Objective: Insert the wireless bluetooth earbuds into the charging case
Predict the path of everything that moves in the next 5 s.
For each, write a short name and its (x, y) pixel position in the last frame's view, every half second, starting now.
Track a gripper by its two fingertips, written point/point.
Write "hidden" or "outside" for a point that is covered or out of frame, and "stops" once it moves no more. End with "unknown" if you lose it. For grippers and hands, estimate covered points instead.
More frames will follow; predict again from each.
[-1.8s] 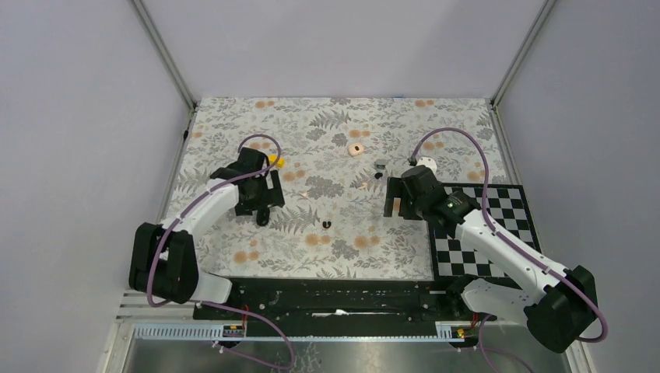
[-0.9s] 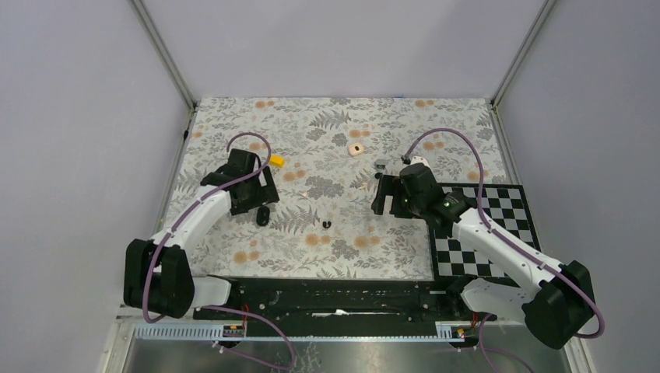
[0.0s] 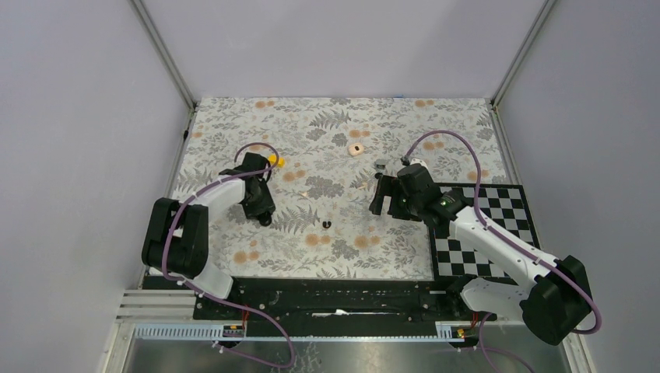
black charging case: (264, 217) (300, 218) (331, 217) (348, 214) (348, 214) (348, 214) hidden hidden hidden hidden (343, 206)
robot's left gripper: (259, 217)/(269, 213) (283, 221)/(293, 218) (339, 209)/(349, 208) (340, 214)/(357, 211) (294, 170)/(311, 160) (277, 187)/(294, 176) (279, 188)/(296, 177) (276, 190)/(294, 178) (315, 201)/(332, 190) (337, 207)/(348, 198) (348, 207)/(349, 206)
robot's right gripper: (371, 208)/(398, 212) (373, 209)/(400, 213) (379, 217)/(405, 223) (378, 220)/(404, 227) (357, 210)/(382, 214) (338, 210)/(358, 210) (343, 217)/(358, 215) (345, 219)/(358, 217) (346, 219)/(359, 216) (340, 213)/(352, 210) (342, 215)/(353, 212)

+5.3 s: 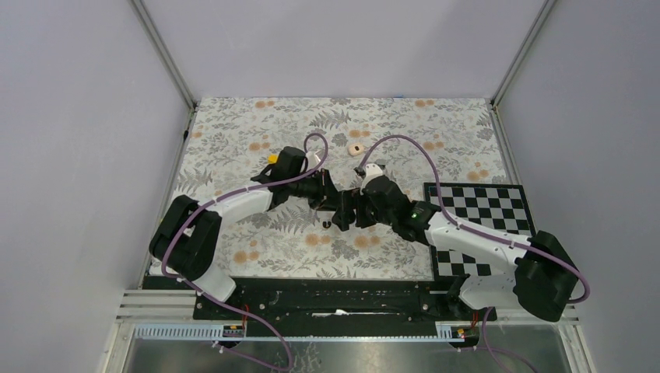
black charging case: (341, 205) (340, 200) (341, 191) (341, 188) (340, 191) (339, 192) (344, 187) (349, 182) stops
robot's left gripper: (347, 208)/(348, 207) (339, 194)/(341, 193) (341, 186)/(342, 185) (341, 183)/(342, 182) (341, 186)/(341, 184) (340, 186)/(340, 185) (332, 195)/(335, 190) (342, 185)/(342, 181) (349, 179)/(350, 176) stops
robot's right gripper: (333, 219)/(358, 212) (351, 202)/(363, 202) (344, 198)/(351, 200) (344, 195)/(347, 197) (342, 194)/(341, 195) (341, 194)/(341, 195) (347, 189)/(346, 190) (350, 184)/(350, 186) stops

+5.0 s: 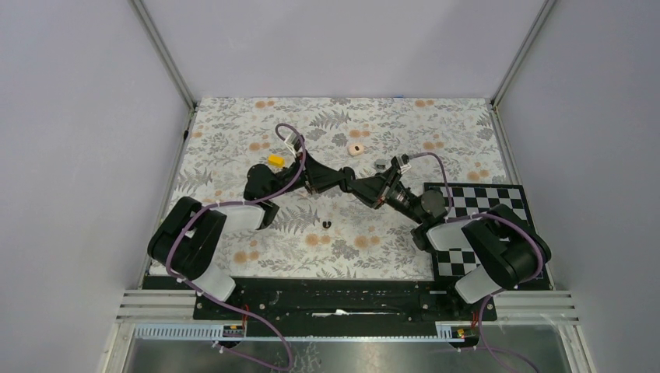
black charging case: (347, 179) (343, 181) (340, 181) (336, 181) (331, 181) (327, 189) stops
robot's left gripper: (347, 177)/(346, 174) (343, 178)/(342, 176) (339, 178)/(339, 176) (332, 176)/(332, 174) (329, 176)/(330, 174) (325, 188)/(327, 186) stops
robot's right gripper: (348, 182)/(346, 185) (346, 183)/(342, 191) (344, 183)/(343, 190) (342, 181)/(350, 187) (346, 184)/(359, 189) (343, 183)/(359, 186) (329, 192)/(347, 195) (329, 191)/(347, 194) (331, 192)/(338, 196) (329, 191)/(334, 194) (327, 192)/(329, 194)

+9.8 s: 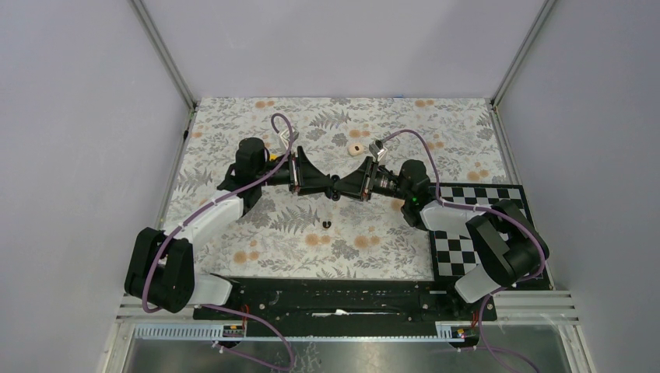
black charging case: (333, 188) (333, 188) (333, 189) (330, 191) (320, 200) (312, 204) stops
robot's left gripper: (329, 188)/(334, 182) (331, 186)/(334, 183) (331, 186)/(332, 185) (328, 188)/(330, 187) (317, 197)/(319, 195) (310, 200)/(313, 198) (310, 202)/(312, 200) (310, 201)/(312, 199) (310, 201)/(313, 199) (310, 201)/(313, 199) (308, 209)/(311, 207)
robot's right gripper: (331, 186)/(332, 188) (331, 186)/(332, 189) (331, 187)/(332, 189) (332, 190)/(336, 197) (361, 176)/(382, 183) (372, 191)/(390, 193) (365, 189)/(375, 190) (361, 182)/(371, 184) (360, 182)/(368, 183) (359, 183)/(373, 185) (362, 201)/(375, 201)

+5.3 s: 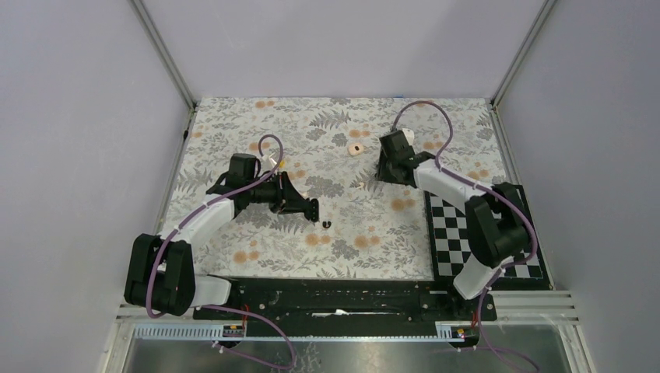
black charging case: (311, 209) (312, 209) (312, 208) (313, 206) (314, 207) (314, 204) (316, 206) (341, 237) (345, 243) (346, 240) (351, 231)
robot's left gripper: (309, 208)/(311, 206) (309, 207)/(312, 206) (309, 207)/(312, 206) (310, 205)/(312, 203) (310, 205)/(312, 203) (310, 203)/(312, 202) (309, 203)/(309, 203) (308, 203)/(308, 203) (303, 215)/(306, 213) (294, 217)/(302, 213) (294, 218)/(303, 212)
robot's right gripper: (380, 177)/(391, 178) (376, 180)/(384, 181) (373, 175)/(380, 176) (376, 172)/(381, 173) (378, 177)/(381, 178) (370, 229)/(373, 228) (375, 239)/(391, 237) (378, 232)/(388, 231) (348, 245)/(370, 234) (340, 244)/(354, 232) (343, 235)/(353, 230)

